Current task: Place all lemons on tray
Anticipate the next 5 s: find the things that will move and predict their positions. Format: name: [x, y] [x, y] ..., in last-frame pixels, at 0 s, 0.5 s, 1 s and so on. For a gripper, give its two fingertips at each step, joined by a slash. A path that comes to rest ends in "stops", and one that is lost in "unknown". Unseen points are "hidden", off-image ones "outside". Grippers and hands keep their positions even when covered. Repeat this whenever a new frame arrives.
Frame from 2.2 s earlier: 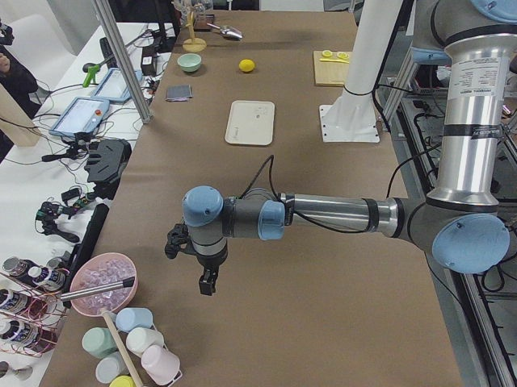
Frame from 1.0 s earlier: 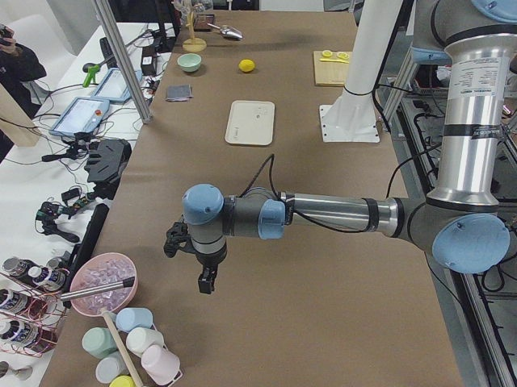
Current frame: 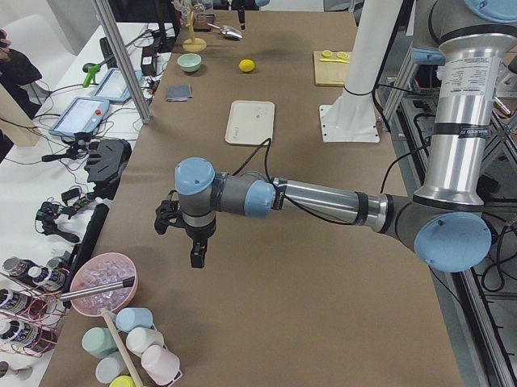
yellow lemon: [246, 65] [246, 65] [246, 65] [246, 65] [246, 65] [246, 65] [246, 65] [244, 73] [242, 80] [243, 88] [250, 95]
green lemon: hidden hidden [233, 203] [233, 203] [233, 203] [233, 203] [233, 203] [232, 196] [231, 190] [230, 179] [227, 158]
robot's left gripper: [201, 264]/[207, 236] [199, 222]/[203, 200] [213, 198]/[213, 180] [225, 199]/[226, 182] [229, 210]/[229, 192] [230, 213]/[230, 195] [235, 210]/[233, 193] [238, 211]/[236, 195] [238, 207]/[237, 196] [233, 184]/[233, 175] [230, 166]/[232, 156]
robot's right gripper: [243, 30]/[243, 24] [242, 44]/[241, 38] [244, 53]/[242, 47] [244, 60]/[241, 53] [245, 64]/[242, 57] [247, 67]/[244, 60] [248, 69]/[246, 63] [244, 69]/[243, 65] [239, 79]/[238, 76] [244, 92]/[243, 88] [250, 100]/[250, 95]

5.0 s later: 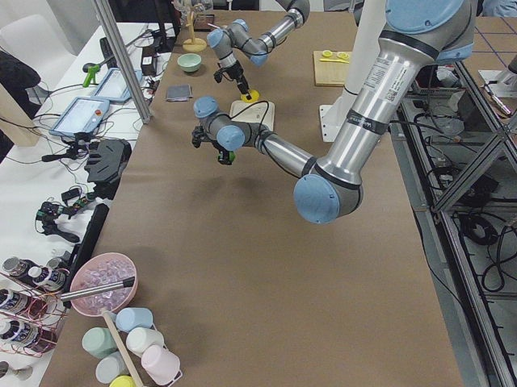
green lemon: [227, 156] hidden hidden hidden hidden [248, 125] stops
robot's left gripper: [230, 165]/[232, 155] [231, 146]/[234, 137] [241, 135]/[244, 127] [250, 127]/[253, 118] [248, 134]/[255, 120] [238, 135]/[244, 120] [218, 150]/[224, 134] [216, 197]/[223, 181] [219, 248]/[226, 228] [230, 284]/[237, 257] [236, 289]/[241, 260]
robot's right gripper: [250, 100]/[250, 95] [251, 104]/[251, 99] [250, 104]/[249, 98] [238, 92]/[238, 87] [240, 73]/[240, 70] [249, 57]/[249, 54] [254, 43]/[253, 38] [249, 26]/[250, 20] [246, 14]/[247, 8] [247, 11]/[248, 5] [248, 11]/[249, 5]

